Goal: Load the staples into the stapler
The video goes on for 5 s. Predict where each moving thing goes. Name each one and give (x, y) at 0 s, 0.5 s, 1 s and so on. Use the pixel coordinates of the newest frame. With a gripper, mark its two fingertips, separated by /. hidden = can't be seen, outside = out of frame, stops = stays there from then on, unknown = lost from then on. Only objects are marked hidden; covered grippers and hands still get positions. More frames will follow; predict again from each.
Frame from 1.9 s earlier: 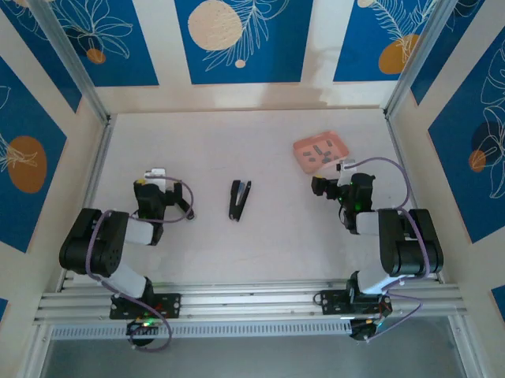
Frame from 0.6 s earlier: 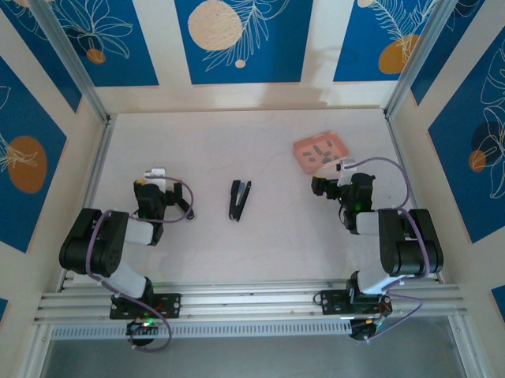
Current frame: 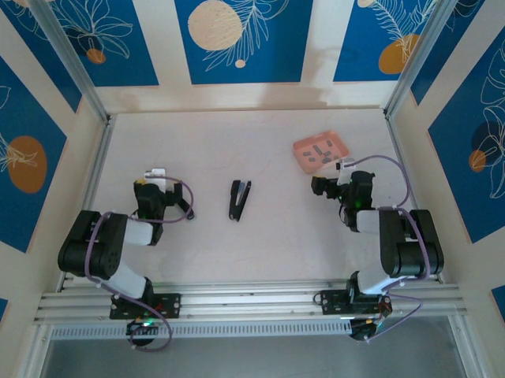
grey and black stapler: (180, 203) (180, 203) (180, 203) (180, 203) (180, 203) (186, 211) (198, 217) (228, 235) (240, 243) stops
robot's left gripper: (146, 180)/(174, 180) (142, 162)/(169, 161) (143, 185)/(167, 174) (145, 191)/(165, 176) (149, 192)/(168, 178) (151, 189)/(168, 176) (158, 183)/(174, 173) (179, 178)/(195, 174) (192, 177)/(208, 175) (198, 176)/(213, 176) (211, 177)/(225, 184)
robot's right gripper: (317, 176)/(341, 174) (298, 157)/(323, 155) (218, 200)/(238, 184) (178, 216)/(192, 197) (179, 214)/(187, 202) (185, 213)/(189, 206) (205, 221)/(208, 214) (237, 236)/(238, 228) (248, 242)/(248, 235) (249, 245)/(249, 234) (254, 227)/(258, 214)

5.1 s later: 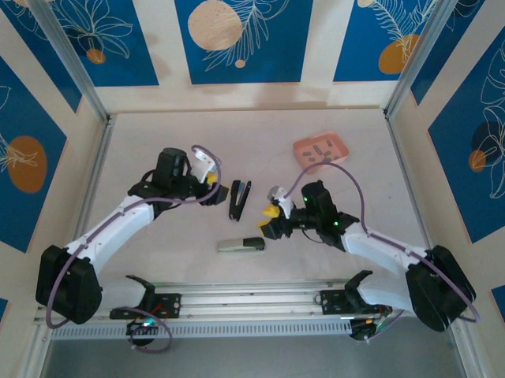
grey and black stapler: (241, 245) (241, 245) (241, 245) (240, 245) (240, 241) (243, 226) (246, 223) (249, 220) stops
robot's left gripper: (217, 179)/(229, 189) (249, 212)/(251, 232) (263, 235)/(261, 252) (262, 239)/(261, 249) (259, 237)/(259, 244) (255, 219)/(257, 225) (255, 210)/(258, 217) stops
robot's right gripper: (258, 224)/(264, 212) (277, 218)/(287, 212) (281, 226)/(291, 221) (283, 227)/(294, 223) (281, 227)/(293, 224) (274, 213)/(284, 212) (270, 209)/(278, 210) (267, 207)/(274, 208) (266, 213)/(272, 214) stops

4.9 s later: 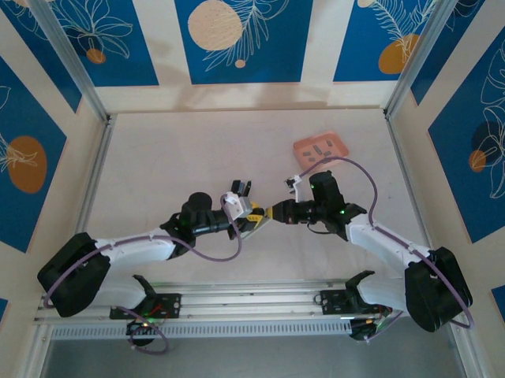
grey and black stapler: (251, 221) (252, 222) (253, 222) (253, 220) (254, 217) (252, 212) (247, 207) (247, 206) (254, 205) (259, 205) (267, 200)
robot's left gripper: (258, 208)/(261, 215) (253, 200)/(260, 217) (254, 205)/(259, 221) (258, 210)/(261, 219) (250, 206)/(253, 212) (241, 202)/(244, 208) (241, 189)/(244, 196) (244, 185)/(247, 192) (252, 184)/(254, 191) (253, 182)/(255, 189) (223, 161)/(243, 178)
robot's right gripper: (268, 213)/(270, 213) (273, 212)/(274, 212) (269, 214)/(270, 214) (268, 214)/(269, 214) (282, 207)/(283, 207) (288, 211)/(288, 211) (291, 211)/(298, 214) (270, 215)/(276, 200) (258, 219)/(257, 200) (254, 212)/(254, 207) (264, 198)/(267, 195)

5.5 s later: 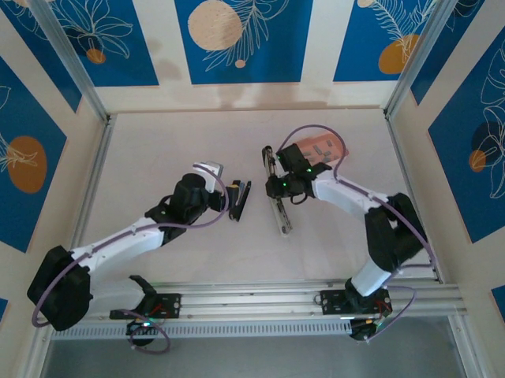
robot's left gripper: (212, 179)/(234, 186) (210, 184)/(233, 189) (204, 186)/(226, 189) (194, 188)/(216, 189) (188, 194)/(210, 192) (188, 195)/(209, 193) (188, 195)/(209, 193) (188, 195)/(209, 193) (188, 194)/(209, 192) (190, 194)/(210, 192) (195, 192)/(213, 191)
robot's right gripper: (271, 189)/(275, 189) (272, 189)/(277, 188) (267, 184)/(279, 184) (256, 168)/(271, 168) (239, 191)/(253, 192) (239, 196)/(252, 197) (241, 193)/(248, 194) (241, 191)/(246, 192) (243, 192)/(245, 192) (249, 196)/(250, 196) (250, 195)/(250, 195)

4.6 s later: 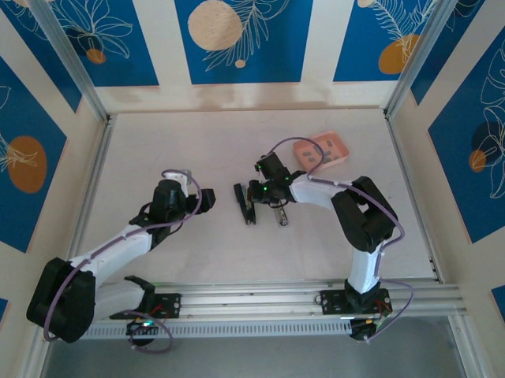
black stapler: (246, 203) (245, 202) (245, 201) (243, 201) (241, 201) (240, 202) (238, 202) (236, 202) (230, 205) (223, 209) (219, 212)
robot's left gripper: (191, 194)/(211, 192) (196, 192)/(214, 191) (202, 187)/(218, 188) (208, 183)/(222, 185) (212, 180)/(225, 184) (216, 181)/(228, 185) (225, 185)/(232, 186) (229, 184)/(231, 185) (219, 189)/(223, 193) (219, 198)/(222, 204) (220, 202)/(223, 209)
robot's right gripper: (250, 196)/(250, 196) (249, 195)/(250, 196) (249, 195)/(250, 195) (247, 194)/(248, 194) (245, 195)/(246, 195) (242, 196)/(243, 196) (240, 195)/(241, 195) (240, 194)/(243, 193) (245, 186)/(252, 183) (240, 190)/(247, 187) (235, 200)/(243, 197)

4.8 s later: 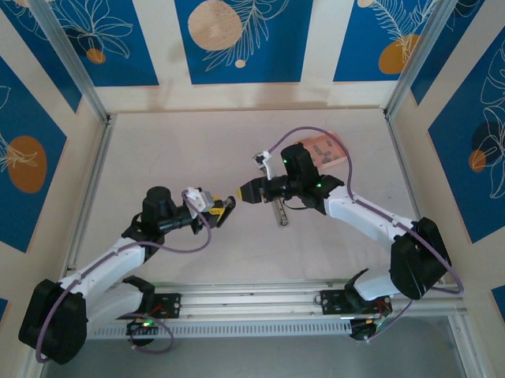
black stapler: (219, 212) (219, 212) (219, 213) (226, 213) (223, 209) (221, 206) (224, 206) (226, 205) (231, 204) (241, 198) (249, 193)
robot's left gripper: (220, 201)/(223, 208) (222, 203)/(224, 210) (222, 204)/(225, 210) (222, 202)/(225, 208) (220, 184)/(223, 191) (219, 182)/(222, 189) (224, 184)/(226, 192) (226, 186)/(228, 194) (227, 185)/(228, 193) (192, 164)/(210, 174) (182, 184)/(202, 188)
robot's right gripper: (237, 194)/(245, 192) (232, 207)/(240, 205) (234, 206)/(236, 206) (253, 208)/(256, 209) (256, 210)/(264, 212) (252, 206)/(260, 198) (241, 220)/(244, 201) (229, 223)/(228, 205) (226, 216)/(225, 210) (238, 197)/(242, 194) (248, 196)/(254, 195)

